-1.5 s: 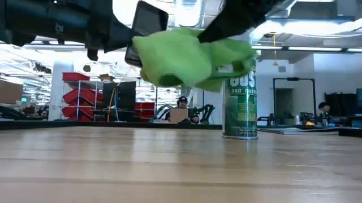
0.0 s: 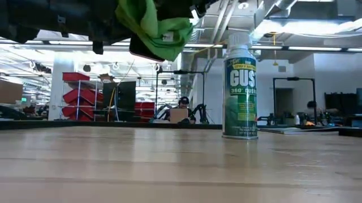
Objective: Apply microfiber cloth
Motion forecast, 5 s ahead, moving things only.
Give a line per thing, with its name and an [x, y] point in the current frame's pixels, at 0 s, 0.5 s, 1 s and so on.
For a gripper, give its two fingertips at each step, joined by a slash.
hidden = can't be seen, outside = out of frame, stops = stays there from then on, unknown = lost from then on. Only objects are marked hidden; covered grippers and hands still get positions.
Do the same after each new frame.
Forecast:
pink smartphone: [150, 30] [149, 30] [149, 29] [151, 28] [151, 30] [151, 30] [149, 32] [144, 33] [139, 34] [133, 35] [130, 34]
green microfiber cloth: [155, 24] [154, 26] [152, 29] [157, 16] [158, 15] [163, 9] [162, 19] [202, 33] [253, 47] [304, 61] [310, 88]
left gripper: [146, 30]/[144, 33] [145, 30]/[143, 32] [145, 29]/[143, 32] [146, 28]/[144, 31] [147, 30]/[144, 32] [147, 30]/[145, 32] [145, 32]/[143, 34] [140, 34]/[138, 36] [135, 36]/[133, 38] [130, 37]/[128, 40] [127, 36]/[125, 38]
right gripper: [149, 8]/[150, 5] [148, 9]/[149, 6] [146, 10]/[147, 7] [152, 2]/[153, 1] [155, 1]/[156, 0] [161, 0]/[162, 0] [160, 5]/[161, 3] [203, 15]/[203, 12] [257, 26]/[256, 23] [310, 37]/[309, 34] [314, 61]/[311, 57]

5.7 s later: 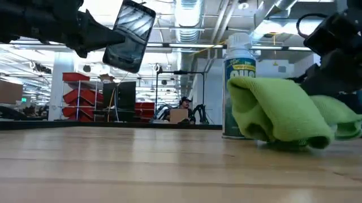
pink smartphone: [130, 36] [130, 36] [130, 37] [127, 51] [126, 74] [126, 98] [126, 97] [129, 97] [136, 96] [140, 99] [141, 100]
green microfiber cloth: [294, 113] [281, 121] [288, 125] stops
left gripper: [126, 38]/[123, 41] [126, 38]/[124, 41] [126, 39]/[123, 42] [123, 52]/[122, 54] [123, 74]/[121, 76] [122, 97]/[120, 98] [123, 100]/[121, 100] [126, 97]/[124, 97] [132, 83]/[129, 85] [134, 86]/[131, 87] [137, 82]/[134, 83]
right gripper: [292, 91]/[287, 83] [286, 100]/[284, 87] [268, 63]/[274, 58] [271, 46]/[274, 43] [270, 40]/[273, 38] [269, 34]/[273, 33] [269, 34]/[273, 33] [269, 34]/[273, 33] [270, 33]/[273, 32] stops

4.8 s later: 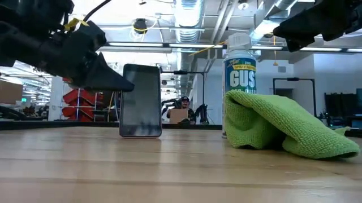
pink smartphone: [141, 101] [141, 99] [145, 98] [149, 97] [154, 109] [144, 134] [136, 145] stops
left gripper: [135, 87]/[132, 88] [140, 74]/[136, 76] [139, 70]/[136, 72] [138, 65]/[136, 69] [142, 87]/[140, 89] [147, 90]/[145, 92] [135, 65]/[132, 68] [113, 45]/[110, 47] [105, 32]/[102, 35] [116, 47]/[113, 49] [107, 53]/[104, 55]
right gripper: [272, 32]/[275, 30] [272, 32]/[275, 30] [272, 32]/[275, 30] [272, 32]/[275, 30] [272, 32]/[275, 30] [272, 35]/[275, 33] [292, 32]/[295, 30] [309, 25]/[312, 25] [314, 21]/[317, 21] [306, 28]/[309, 27] [301, 35]/[304, 35]

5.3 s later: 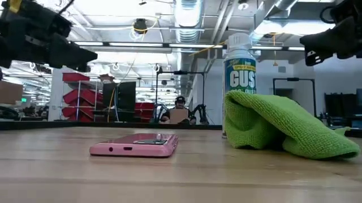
left gripper: [98, 55]/[95, 58] [97, 52]/[94, 55] [98, 59]/[96, 61] [88, 36]/[85, 38] [89, 37]/[87, 39] [91, 37]/[88, 40] [93, 41]/[91, 44] [96, 47]/[94, 50] stops
right gripper: [299, 40]/[302, 39] [286, 62]/[289, 61] [284, 63]/[287, 61] [283, 69]/[286, 68] [283, 69]/[286, 68] [283, 68]/[286, 67] [283, 69]/[286, 68] [282, 72]/[285, 70] [281, 77]/[284, 76] stops

